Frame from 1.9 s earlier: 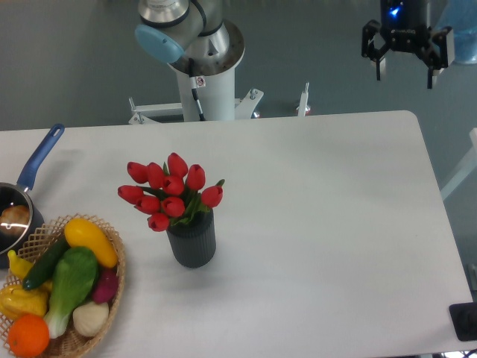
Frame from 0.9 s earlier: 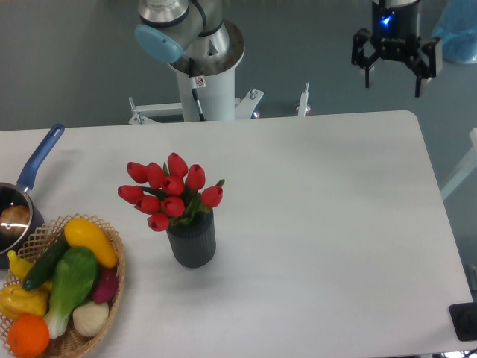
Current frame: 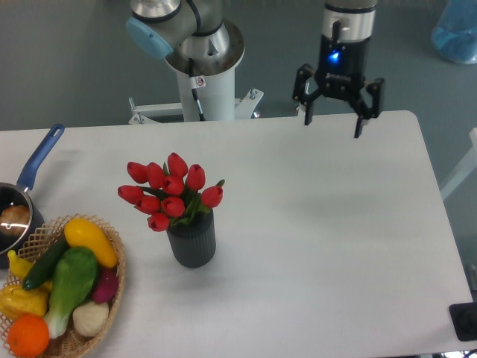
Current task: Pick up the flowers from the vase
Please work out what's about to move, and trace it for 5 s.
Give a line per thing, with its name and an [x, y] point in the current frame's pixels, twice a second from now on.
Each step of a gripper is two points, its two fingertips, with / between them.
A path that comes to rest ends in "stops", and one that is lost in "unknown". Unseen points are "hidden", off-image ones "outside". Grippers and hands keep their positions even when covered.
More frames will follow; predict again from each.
gripper: [352, 136]/[307, 125] [328, 146]/[282, 134] [294, 163]/[253, 146] [266, 175]/[232, 153] [242, 189]/[209, 163] [225, 194]/[192, 165] [215, 196]/[182, 165] [215, 198]/[183, 167] [223, 208]/[190, 177] [223, 209]/[192, 178] [210, 215]/[180, 182]

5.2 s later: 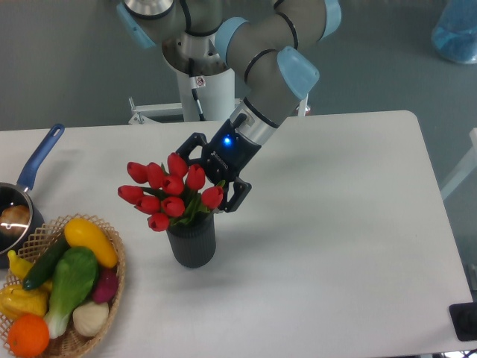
red tulip bouquet: [171, 195] [171, 195] [171, 195] [170, 195] [168, 195] [167, 195] [171, 190] [177, 177] [174, 162] [164, 148] [153, 134]
gripper: [205, 216]/[177, 183] [195, 217]/[167, 183] [194, 218]/[166, 184] [190, 218]/[167, 189] [187, 215]/[171, 195] [185, 213]/[174, 199] [188, 211]/[177, 198] [195, 199]/[181, 185] [194, 188]/[179, 173] [186, 175]/[171, 160] [169, 159]/[153, 143]

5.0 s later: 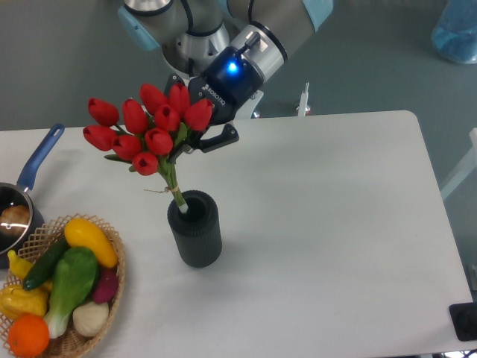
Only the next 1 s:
red tulip bouquet: [153, 134] [158, 121] [179, 109]
gripper: [169, 159]/[153, 143] [173, 147]/[155, 131] [187, 140]/[169, 123]

